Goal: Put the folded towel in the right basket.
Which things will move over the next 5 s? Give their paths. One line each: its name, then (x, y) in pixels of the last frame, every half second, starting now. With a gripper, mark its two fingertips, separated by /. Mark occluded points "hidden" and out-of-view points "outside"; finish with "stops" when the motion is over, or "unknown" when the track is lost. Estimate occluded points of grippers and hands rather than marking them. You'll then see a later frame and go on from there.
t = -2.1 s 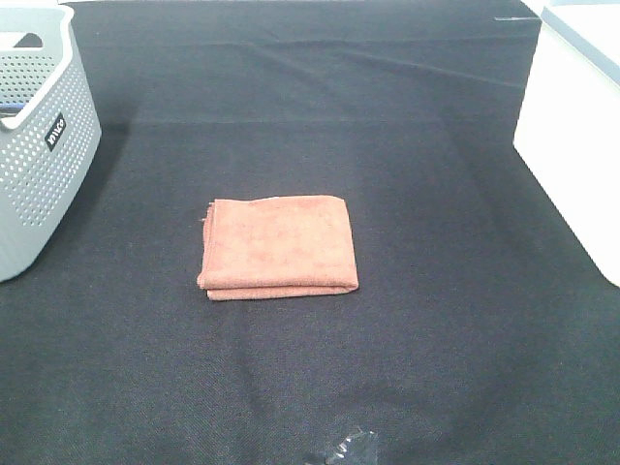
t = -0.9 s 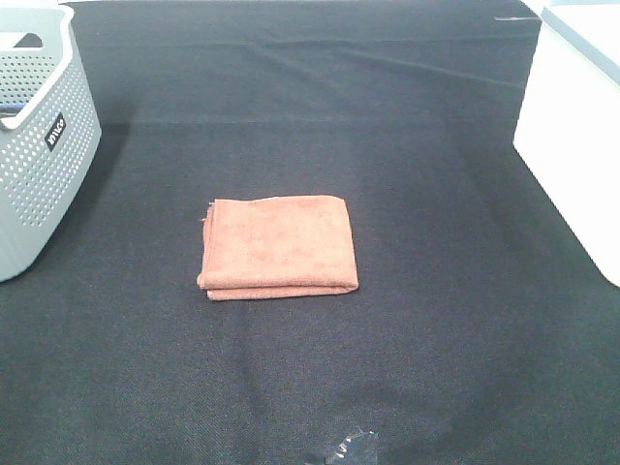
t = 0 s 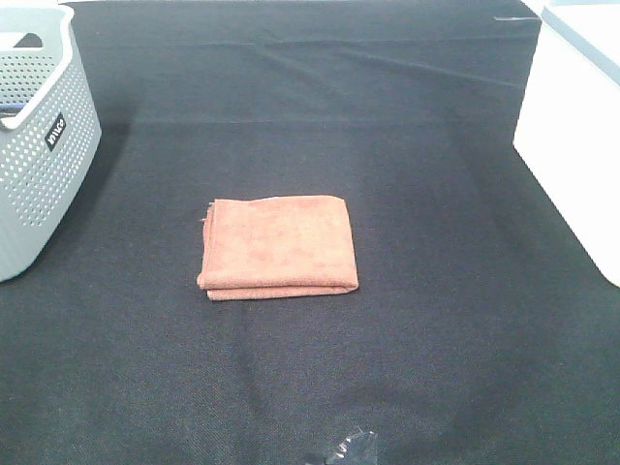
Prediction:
black robot gripper: outside outside outside outside outside outside outside outside (412, 96)/(495, 134) (341, 151)/(414, 185) (334, 189)/(401, 220)

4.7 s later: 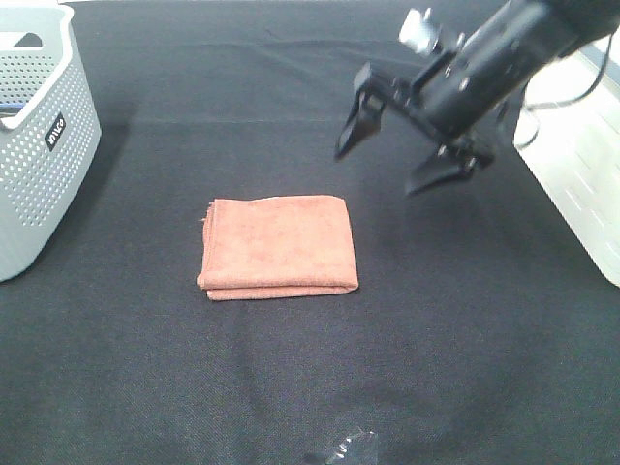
folded orange towel: (278, 247) (278, 247) (278, 247) (278, 247) (278, 247) (278, 247) (278, 247) (262, 248) (254, 249) (260, 232) (390, 74)
black robot gripper: (337, 157)/(407, 192) (332, 205)/(398, 235) (340, 204)/(400, 236) (338, 209)/(396, 242) (337, 211)/(393, 244) (336, 212)/(392, 245) (299, 217)/(356, 252) (262, 231)/(317, 251) (252, 245)/(293, 246) (259, 223)/(286, 221) outside

